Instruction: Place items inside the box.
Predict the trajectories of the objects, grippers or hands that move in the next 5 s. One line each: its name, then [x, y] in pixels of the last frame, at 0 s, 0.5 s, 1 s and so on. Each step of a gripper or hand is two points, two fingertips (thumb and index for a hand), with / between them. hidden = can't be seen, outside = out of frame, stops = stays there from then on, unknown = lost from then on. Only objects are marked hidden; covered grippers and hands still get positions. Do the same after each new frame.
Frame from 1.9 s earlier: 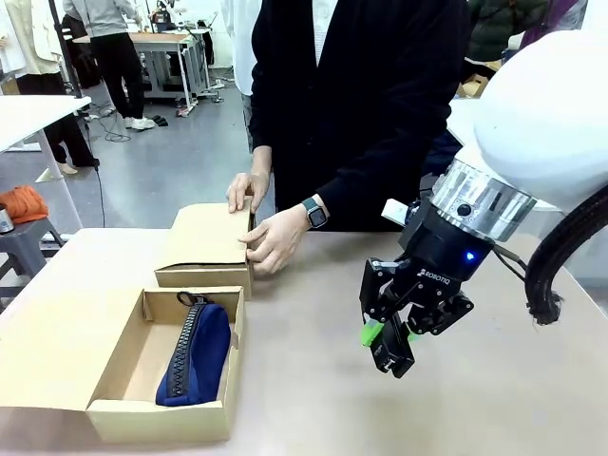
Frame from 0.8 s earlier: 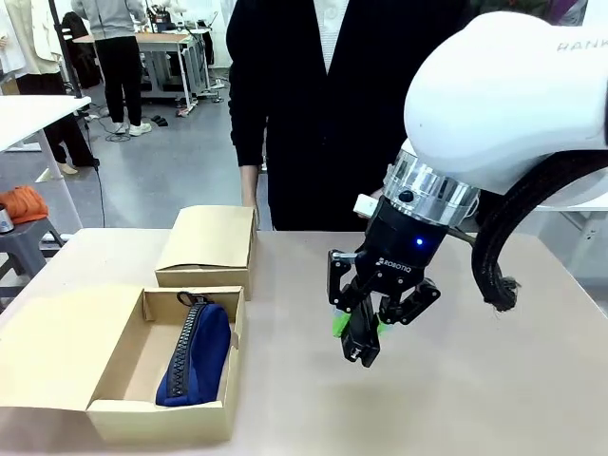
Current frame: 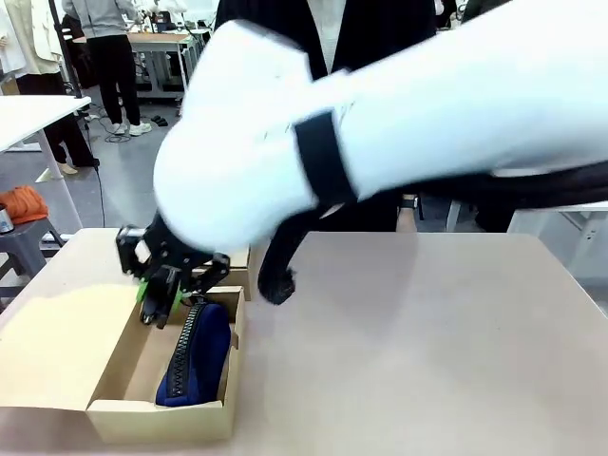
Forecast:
black stapler: [160, 297] [124, 328] [134, 350] [140, 363] stops
hand on the right: [396, 249]/[404, 263] outside outside outside outside [420, 245]/[427, 259] outside outside outside [422, 247]/[428, 262] [421, 247]/[427, 262]
robot's right gripper: [174, 304]/[145, 295] [140, 333]/[111, 330] [155, 333]/[100, 328] [156, 326]/[99, 317] [175, 318]/[113, 306] [250, 297]/[192, 276] [444, 308]/[396, 263] [585, 288]/[567, 228] outside/[605, 277] outside/[605, 277] outside/[606, 286]

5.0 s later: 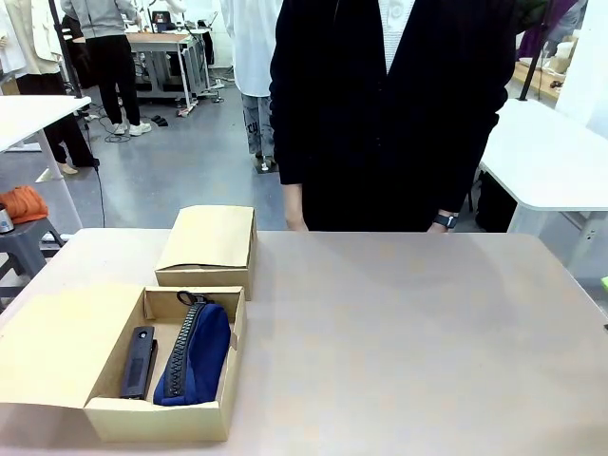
cardboard box with hinged lid: [127, 360] [127, 360] [127, 360] [127, 360] [127, 360] [127, 360] [127, 360] [127, 360] [126, 358] [123, 350] [142, 346]
robot's left gripper: outside outside outside outside/[3, 233] outside outside outside [10, 351]/[22, 314] [35, 331]/[41, 297] [44, 311]/[51, 276] [67, 283]/[79, 245]
robot's right gripper: outside/[606, 286] outside/[600, 274] stops

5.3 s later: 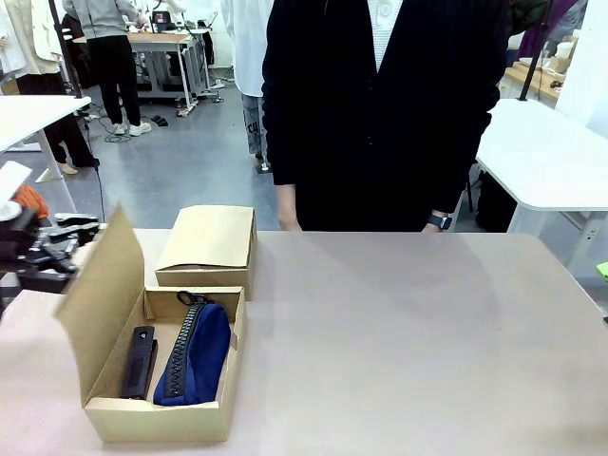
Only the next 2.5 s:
cardboard box with hinged lid: [154, 344] [162, 355] [170, 366] [169, 359] stops
robot's left gripper: [109, 275]/[123, 236] [179, 308]/[189, 268] [192, 323]/[202, 283] [126, 285]/[143, 250] outside/[12, 276] [0, 277]/[22, 301]

